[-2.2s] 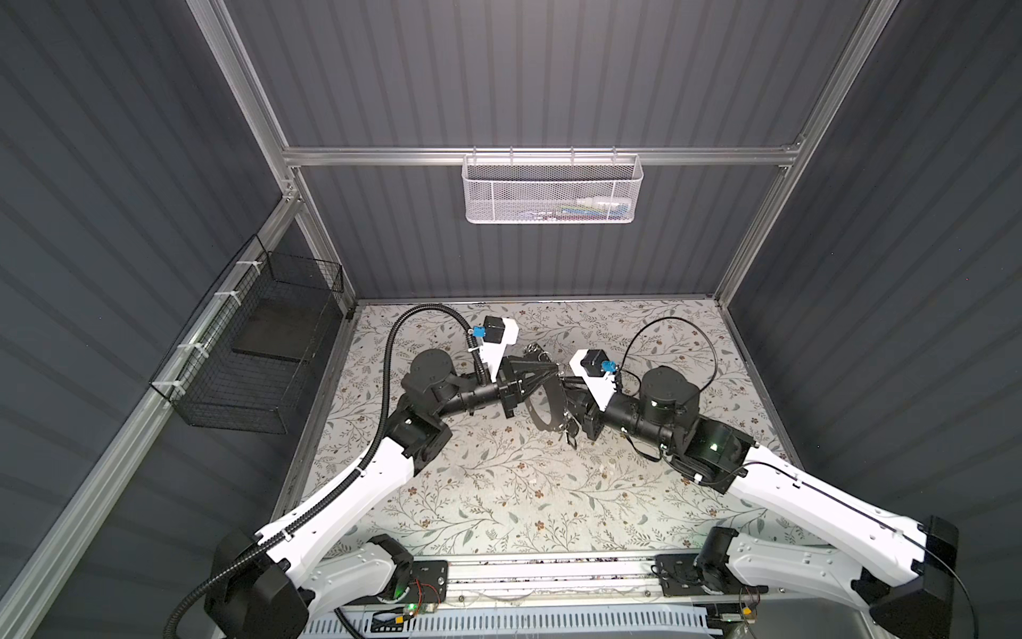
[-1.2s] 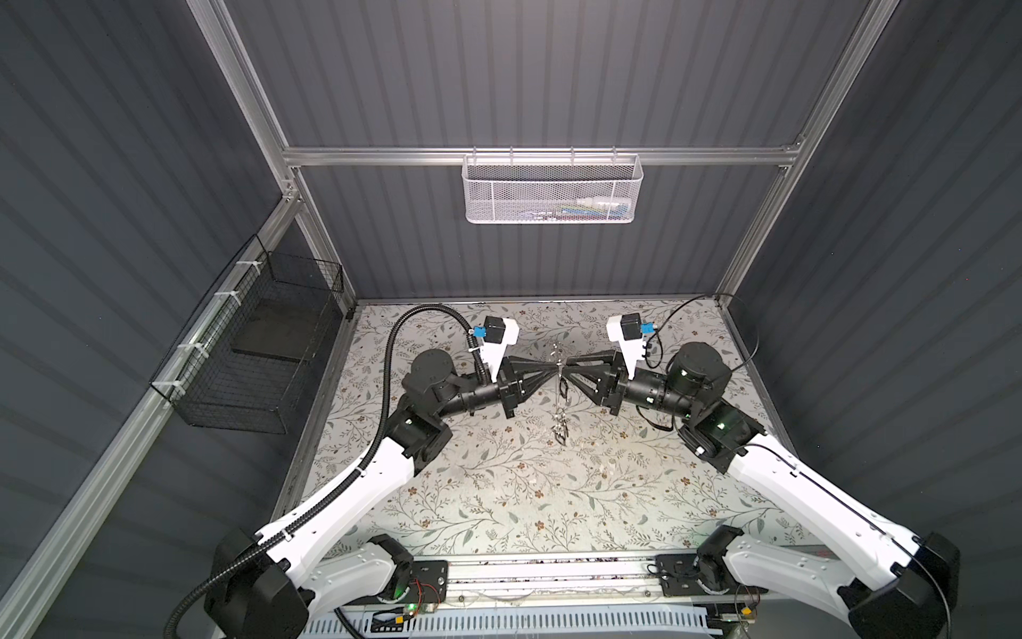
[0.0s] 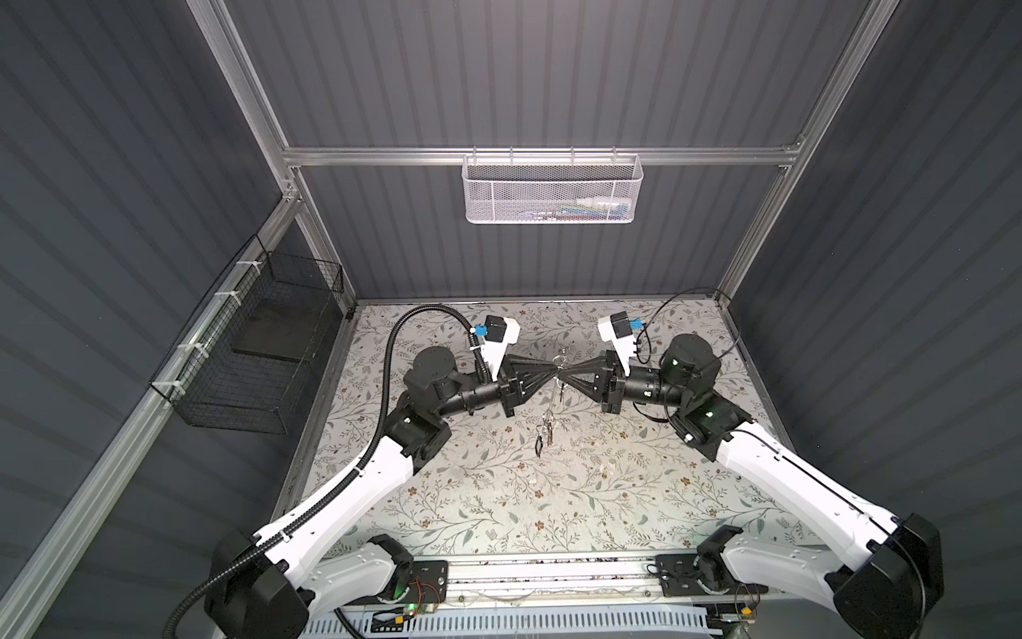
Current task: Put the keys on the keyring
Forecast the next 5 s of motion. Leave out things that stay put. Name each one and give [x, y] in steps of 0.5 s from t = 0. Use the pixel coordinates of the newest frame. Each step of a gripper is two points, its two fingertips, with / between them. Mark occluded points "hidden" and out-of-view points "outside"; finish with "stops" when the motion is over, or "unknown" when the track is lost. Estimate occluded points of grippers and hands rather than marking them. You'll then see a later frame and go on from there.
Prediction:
key with black tag: [560, 387] [567, 396] [562, 407] [560, 412] [561, 413] [562, 414] [564, 415] [567, 409] stops
key with black tag: [541, 441] [562, 439] [539, 448] [542, 454] [548, 458] [552, 460] [555, 461] [574, 457] [574, 450] [561, 448] [557, 450]
robot's left gripper: [555, 366]/[557, 370] [556, 367]/[559, 372] [550, 389]/[553, 394] [553, 393]/[555, 396] [556, 397]/[557, 399] [557, 398]/[558, 401] [558, 399]/[559, 400] [560, 396]/[560, 397] [557, 383]/[558, 384] stops
robot's right gripper: [560, 374]/[560, 373] [565, 379]/[565, 379] [560, 394]/[560, 394] [558, 398]/[558, 397] [558, 401]/[558, 401] [559, 403]/[559, 402] [560, 400]/[561, 400] [563, 395]/[568, 385] [569, 387]/[570, 378] [564, 386]/[564, 383] [562, 389]/[562, 389]

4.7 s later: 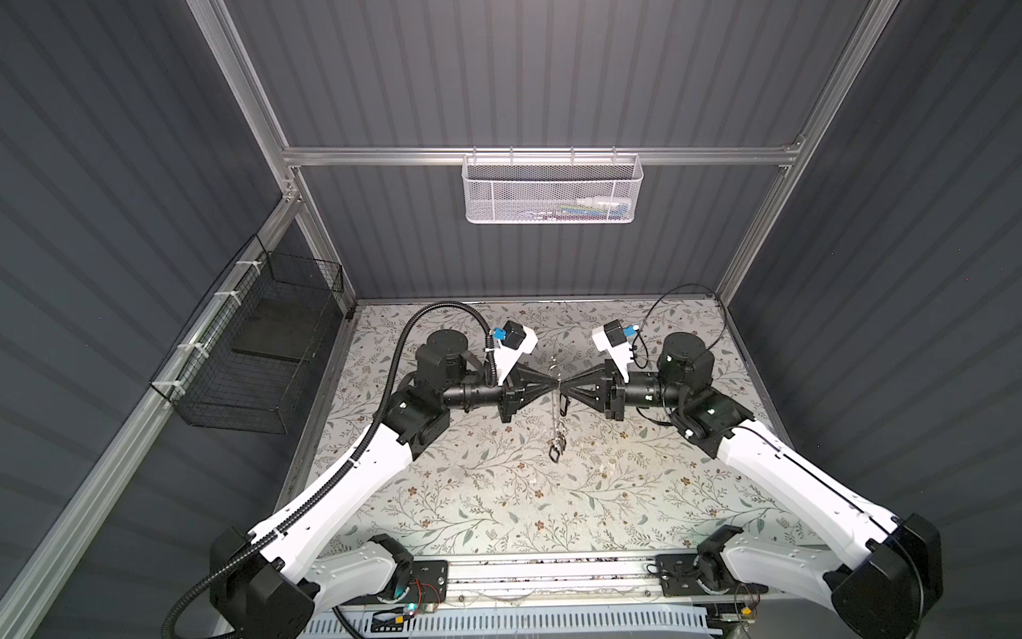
key with black tag: [564, 404] [565, 404] [562, 406] [562, 407] [562, 409] [565, 406] [567, 400] [565, 379] stops
key with black tag: [556, 449] [558, 450] [552, 453] [550, 454] [553, 456] [557, 457] [567, 450] [575, 433] [583, 431] [571, 435] [561, 436]
robot's right gripper: [561, 388]/[561, 386] [562, 389]/[562, 388] [561, 392]/[561, 392] [561, 394]/[561, 394] [561, 395]/[561, 395] [561, 397]/[562, 396] [578, 390]/[580, 381] [577, 369]/[578, 363] [569, 364]/[569, 361] [569, 368]/[568, 365] [569, 370]/[569, 370]

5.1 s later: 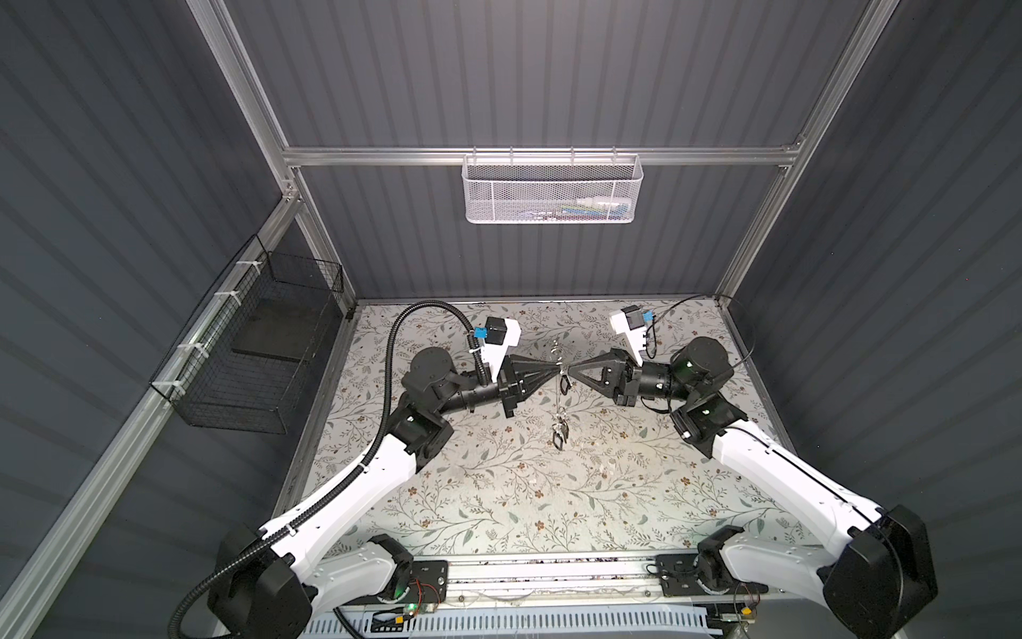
large flat metal keyring: [557, 383] [554, 388] [559, 388] [558, 386] [559, 391] [557, 389] [557, 391] [559, 396] [556, 402] [551, 406] [550, 408]
key with black tag: [564, 383] [564, 390] [568, 392] [570, 385] [570, 381] [568, 383] [567, 389] [568, 398] [566, 406] [561, 413] [559, 415]
key with black tag: [559, 436] [540, 435] [553, 437] [572, 434] [582, 430] [570, 434] [559, 438] [551, 443] [537, 443] [531, 446] [528, 448]
robot's left gripper: [559, 368]/[560, 368] [561, 366]/[562, 367] [561, 366]/[562, 366] [561, 366]/[562, 366] [561, 367]/[562, 367] [561, 367]/[561, 367] [561, 366]/[562, 367] [558, 363]/[561, 369] [552, 380]/[556, 388] [555, 390]/[557, 396] [555, 391]/[558, 397]
robot's right gripper: [569, 371]/[569, 371] [562, 375]/[562, 375] [568, 375]/[567, 369] [582, 371]/[585, 363] [570, 371]/[573, 362] [564, 369]/[565, 365] [564, 370]/[564, 370] [565, 384]/[565, 384] [567, 391]/[567, 391] [562, 398]/[562, 398] [562, 399]/[562, 398]

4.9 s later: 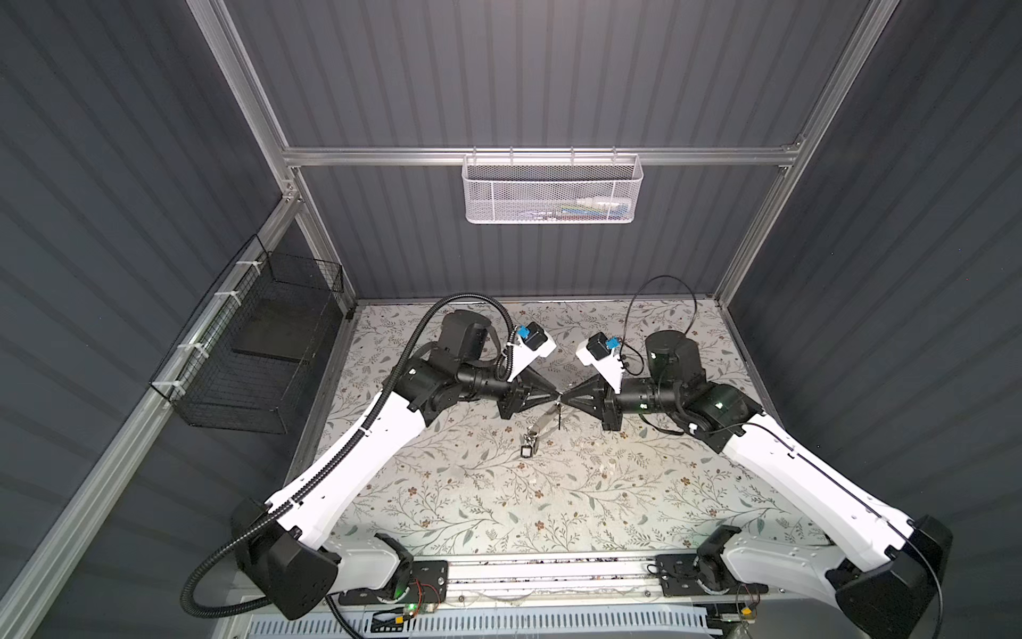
large flat metal keyring: [549, 407] [550, 408] [551, 409] [553, 406] [554, 394] [555, 382] [549, 377] [554, 372] [555, 370] [555, 373] [556, 378]
key with black tag: [559, 415] [560, 414] [560, 414] [561, 411] [563, 396] [565, 382] [560, 372] [562, 367] [565, 367] stops
key with black tag: [527, 447] [532, 449] [536, 452] [541, 452] [549, 442] [557, 432] [554, 428] [538, 422] [537, 413] [554, 420] [563, 429]
robot's left gripper: [555, 391]/[558, 396] [552, 385]/[556, 392] [556, 390]/[559, 396] [560, 395]/[560, 396] [557, 388]/[557, 389] [557, 363]/[558, 364] [560, 354]/[560, 355] stops
robot's right gripper: [562, 398]/[562, 398] [562, 398]/[562, 398] [562, 397]/[562, 397] [562, 397]/[562, 397] [578, 391]/[583, 381] [571, 375]/[572, 367] [556, 377]/[557, 372] [554, 382]/[557, 373] [555, 379]/[564, 368] [564, 376]/[575, 365] [562, 372]/[569, 366]

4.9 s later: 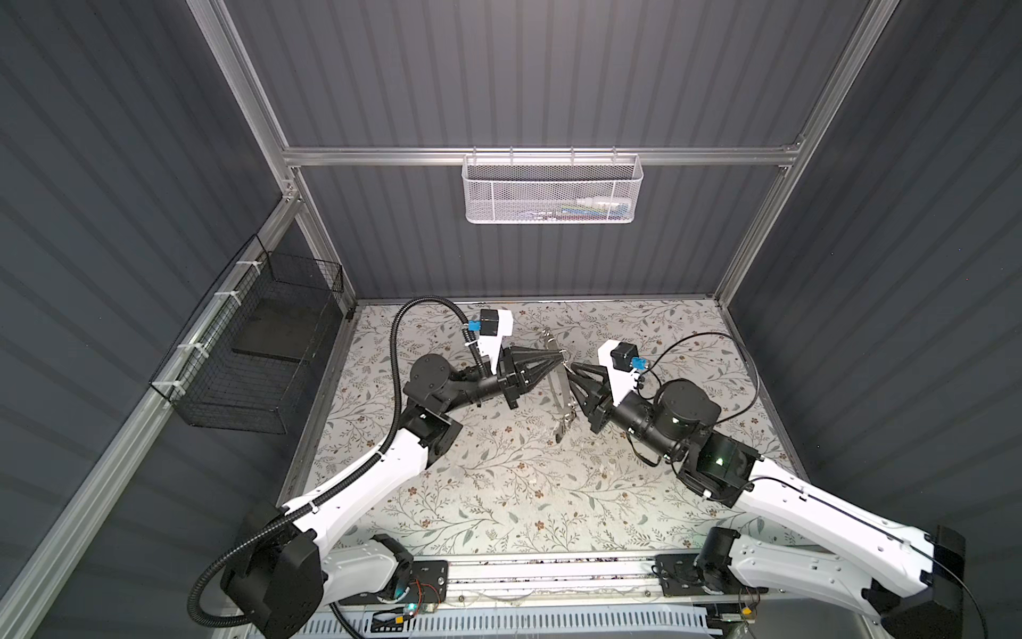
large flat metal keyring: [556, 377] [557, 381] [557, 384] [559, 385] [561, 384] [563, 382] [567, 384] [566, 385] [563, 388] [563, 392] [571, 395]
key with black tag: [562, 428] [569, 431] [573, 432] [575, 430] [573, 432] [565, 435] [559, 435] [552, 432] [558, 434] [575, 439] [596, 435]

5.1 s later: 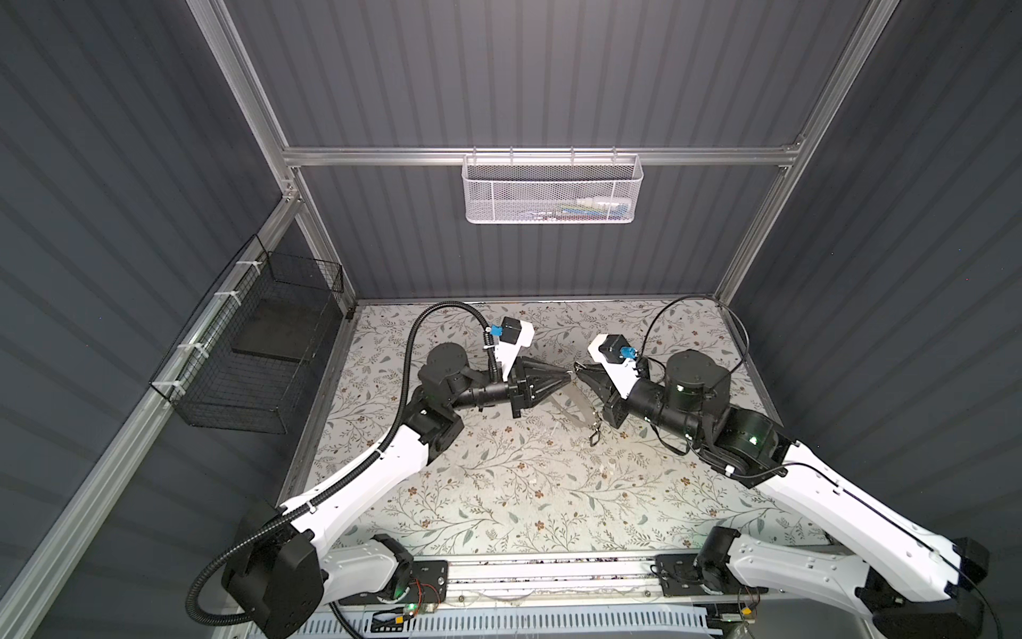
large flat metal keyring: [572, 393] [565, 388] [570, 372] [563, 369] [547, 351] [539, 351] [544, 364] [547, 370] stops
key with black tag: [578, 371] [578, 367] [583, 361] [576, 355] [556, 341] [543, 366] [540, 387] [564, 390] [575, 389] stops
key with black tag: [596, 433] [548, 433] [540, 393] [541, 387] [534, 373] [529, 375] [517, 384] [523, 384] stops
robot's left gripper: [567, 373]/[569, 378] [553, 355]/[568, 381] [538, 344]/[562, 373] [515, 341]/[546, 367] [483, 348]/[520, 372] [463, 354]/[503, 377] [464, 357]/[504, 380] [466, 360]/[505, 383] [467, 361]/[506, 383] [460, 364]/[503, 369] [416, 373]/[456, 374]
robot's right gripper: [577, 370]/[579, 368] [577, 367]/[579, 365] [582, 356]/[584, 355] [579, 352]/[582, 351] [559, 329]/[561, 328] [541, 331]/[543, 330] [560, 363]/[562, 362] [575, 382]/[578, 380] [582, 391]/[588, 389] [592, 372]/[626, 370] [658, 364]/[702, 370]

